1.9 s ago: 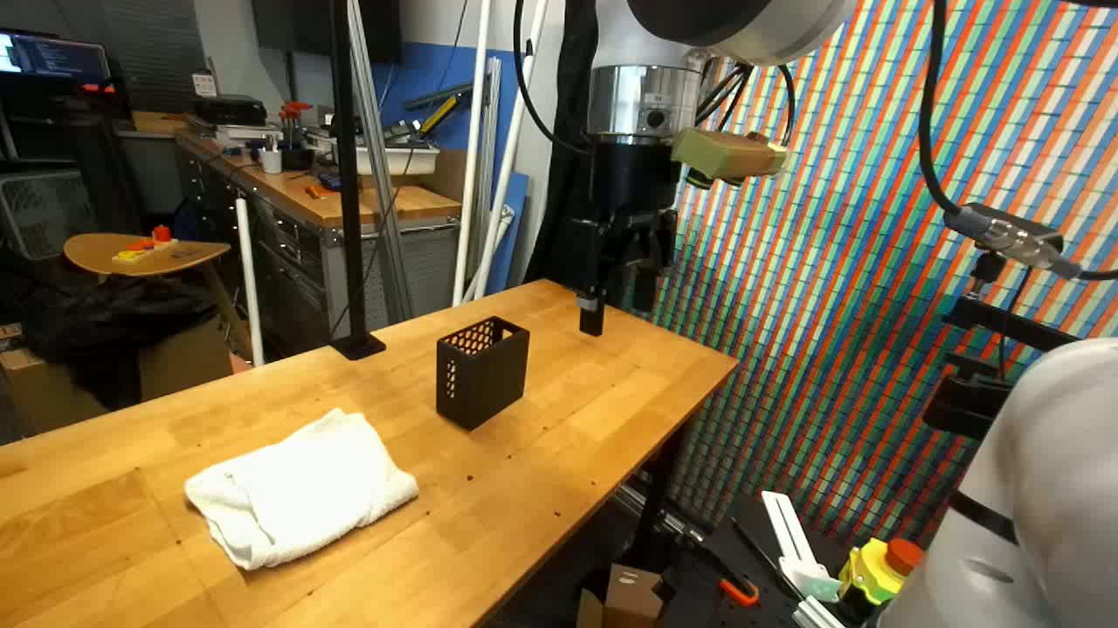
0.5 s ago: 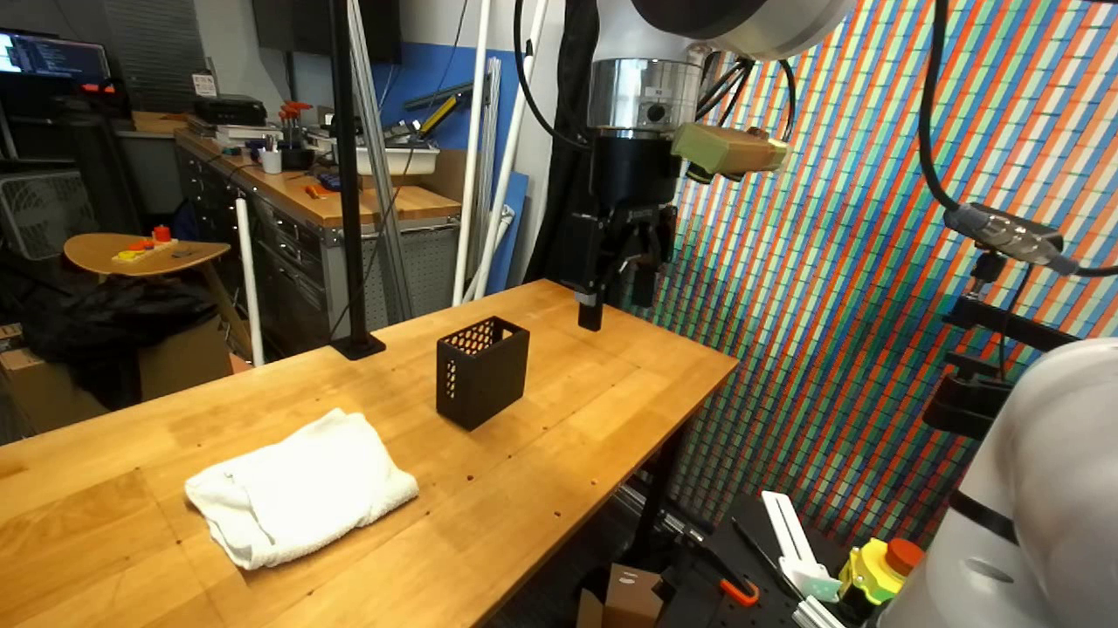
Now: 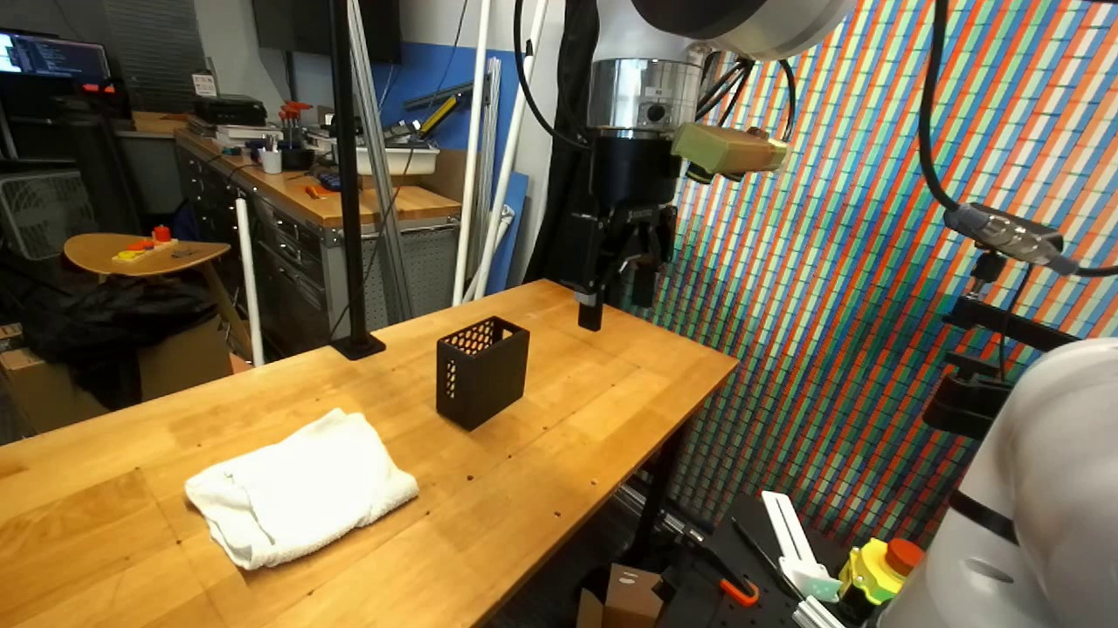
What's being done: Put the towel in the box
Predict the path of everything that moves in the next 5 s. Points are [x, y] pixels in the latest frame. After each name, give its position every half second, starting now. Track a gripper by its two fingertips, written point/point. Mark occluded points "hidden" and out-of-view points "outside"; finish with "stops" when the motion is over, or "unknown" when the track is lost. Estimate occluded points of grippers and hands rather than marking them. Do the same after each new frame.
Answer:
gripper: [640, 303]/[593, 326] [640, 303]/[593, 326] [616, 309]/[570, 339] [525, 307]/[476, 351] [368, 292]/[300, 339] [279, 314]/[223, 363] [281, 349]/[256, 398] [306, 407]/[297, 452] [347, 446]/[349, 488] [351, 470]/[353, 502] [347, 492]/[347, 500]

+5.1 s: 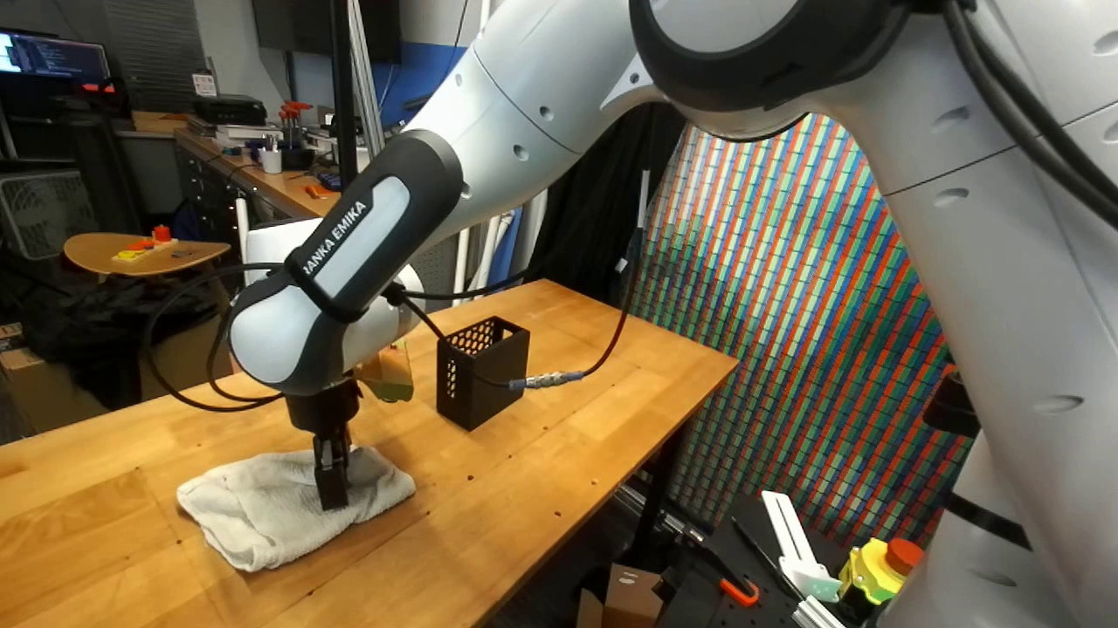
white towel: [295, 501] [274, 481] [308, 391] [388, 293] [428, 281] [451, 302] [458, 328] [463, 339] stops
gripper: [344, 493]/[344, 498] [313, 459]/[313, 459] [326, 373]/[326, 373] [408, 277]/[408, 277] [446, 269]/[446, 269] [468, 289]/[468, 289] [474, 320]/[474, 320] [479, 343]/[479, 343] [479, 355]/[479, 355] [481, 348]/[476, 351] [481, 295]/[458, 306]

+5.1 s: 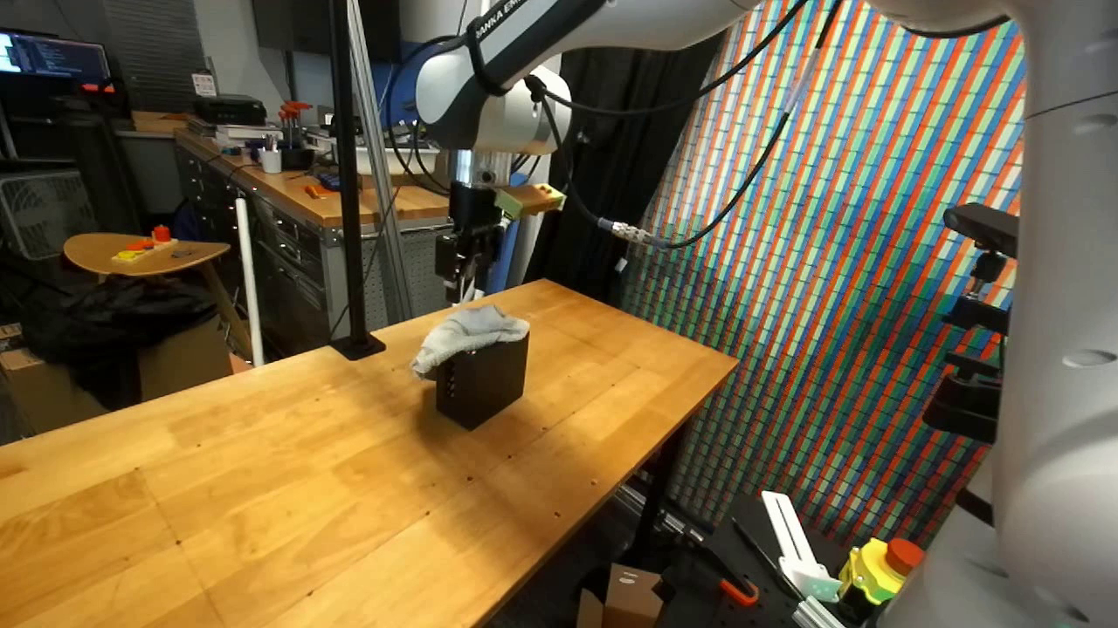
gripper: [480, 288]/[456, 300] [477, 269]/[456, 282] [475, 283]/[471, 286] [476, 305]/[476, 305] [477, 343]/[477, 343] [486, 386]/[486, 386] [487, 386]/[487, 386] [476, 345]/[476, 345] [449, 305]/[449, 305] [413, 301]/[412, 301] [398, 311]/[398, 312]

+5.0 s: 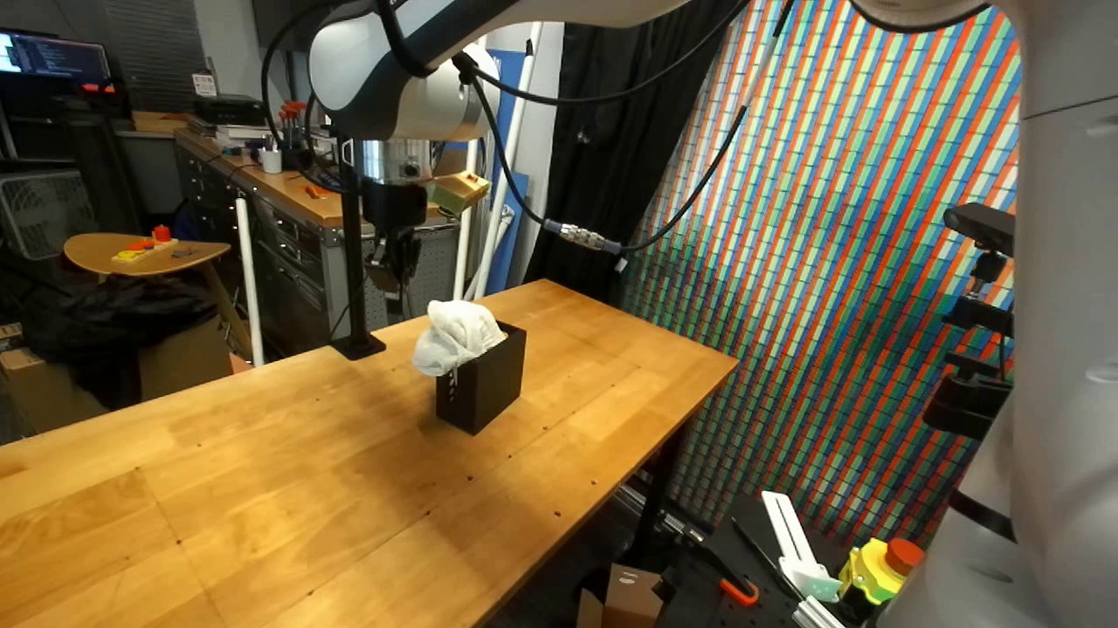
gripper: [398, 311]/[398, 312] [404, 315]/[403, 315] [420, 299]/[419, 300] [431, 293]/[419, 307] [448, 290]/[429, 312] [449, 296]/[431, 318] [450, 302]/[432, 324] [451, 310]/[433, 332] [452, 313]/[434, 335] [450, 327]/[441, 339] [445, 330]/[444, 331]

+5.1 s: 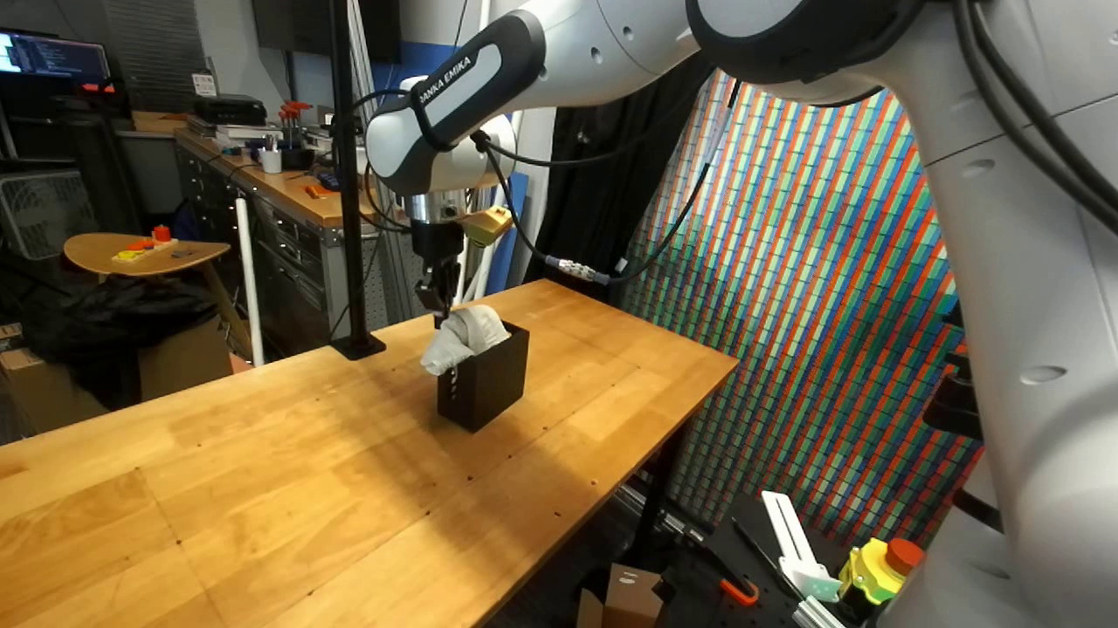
white towel: [466, 340] [471, 329] [474, 335] [476, 343] [479, 351] [483, 362] [486, 369] [487, 372] [488, 379] stops
black perforated box: [482, 373] [482, 373] [483, 377] [484, 380] [486, 384] [490, 388] [493, 391] [494, 395] [495, 403] stops
gripper: [445, 325]/[444, 326] [460, 305]/[459, 306] [477, 310]/[476, 311] [478, 330]/[476, 332] [483, 341]/[481, 342] [486, 355]/[484, 356] [488, 378]/[486, 379] [490, 380]/[488, 381] [488, 390]/[487, 392] [495, 384]/[493, 386] [507, 332]/[489, 347]

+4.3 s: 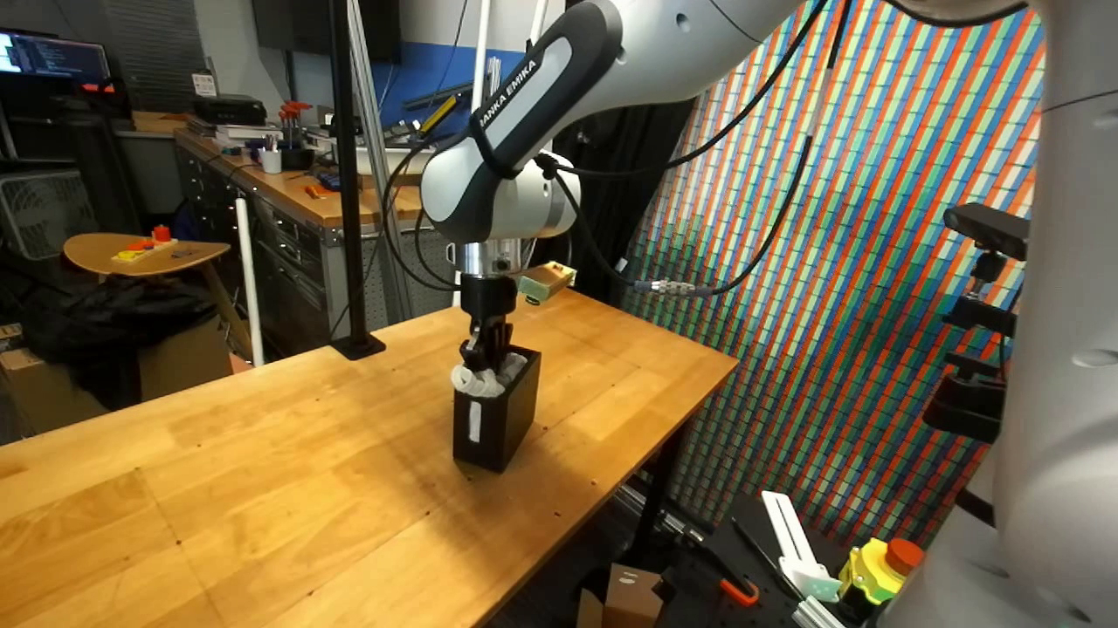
gripper: [491, 393]/[489, 394] [501, 355]/[491, 365] [511, 322]/[491, 339] [501, 337]/[497, 341] [498, 344]/[498, 344] [501, 357]/[501, 357] [497, 374]/[497, 374] [497, 387]/[497, 388] [492, 396]/[492, 396] [493, 395]/[493, 395] [485, 357]/[485, 357]

